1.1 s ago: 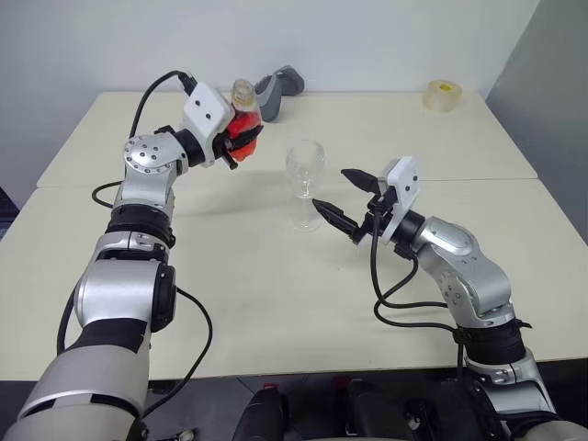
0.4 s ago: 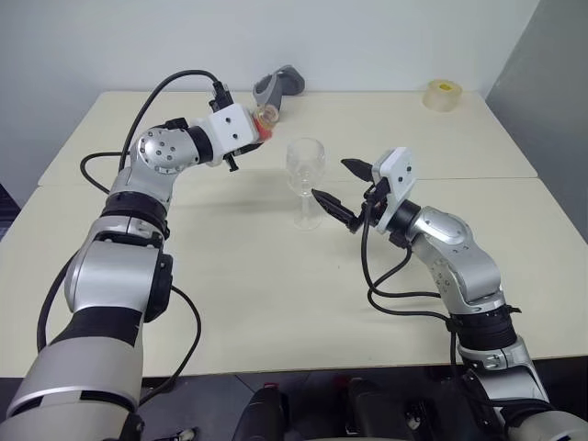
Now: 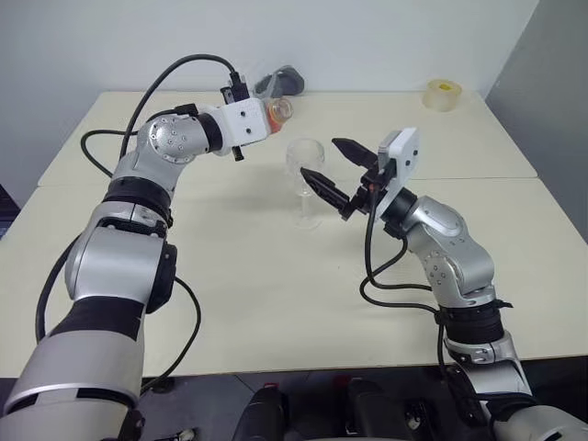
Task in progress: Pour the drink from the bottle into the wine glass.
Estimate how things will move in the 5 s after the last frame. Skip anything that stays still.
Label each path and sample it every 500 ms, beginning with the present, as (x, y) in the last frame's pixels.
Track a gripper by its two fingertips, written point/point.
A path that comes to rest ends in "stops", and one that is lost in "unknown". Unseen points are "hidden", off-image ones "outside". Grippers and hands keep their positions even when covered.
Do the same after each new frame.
clear plastic bottle of red drink: (246, 119) (249, 124) (248, 121) (249, 111) (250, 107) (249, 103) (248, 99) (248, 96) (248, 96) (247, 92) (247, 89)
left gripper: (254, 133)/(245, 99) (251, 138)/(255, 103) (248, 134)/(259, 100) (246, 125)/(262, 92) (246, 121)/(263, 89) (244, 117)/(263, 85) (243, 113)/(263, 83) (242, 109)/(263, 79) (242, 109)/(263, 79) (241, 106)/(263, 76) (241, 103)/(262, 73)

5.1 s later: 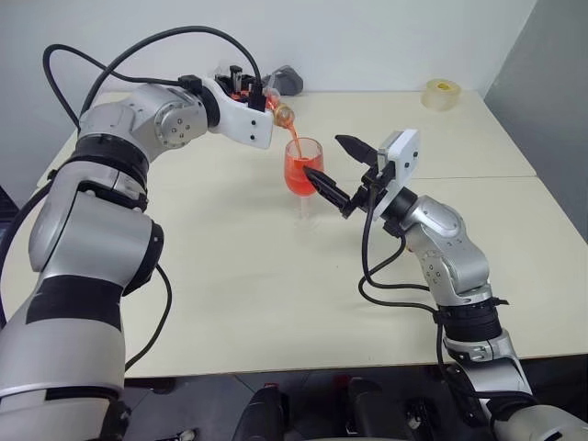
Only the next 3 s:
clear plastic bottle of red drink: (247, 89) (238, 96) (200, 104) (155, 181) (178, 183) stops
left gripper: (242, 103)/(262, 73) (251, 107)/(232, 78) (219, 104)/(182, 95) (168, 173)/(136, 175) (192, 175)/(160, 175) (192, 187)/(155, 186) (190, 201)/(150, 199)
right gripper: (302, 166)/(335, 136) (304, 170)/(336, 140) (304, 201)/(332, 165) (300, 264)/(320, 220) (295, 261)/(315, 218) (301, 260)/(323, 219) (309, 260)/(333, 222)

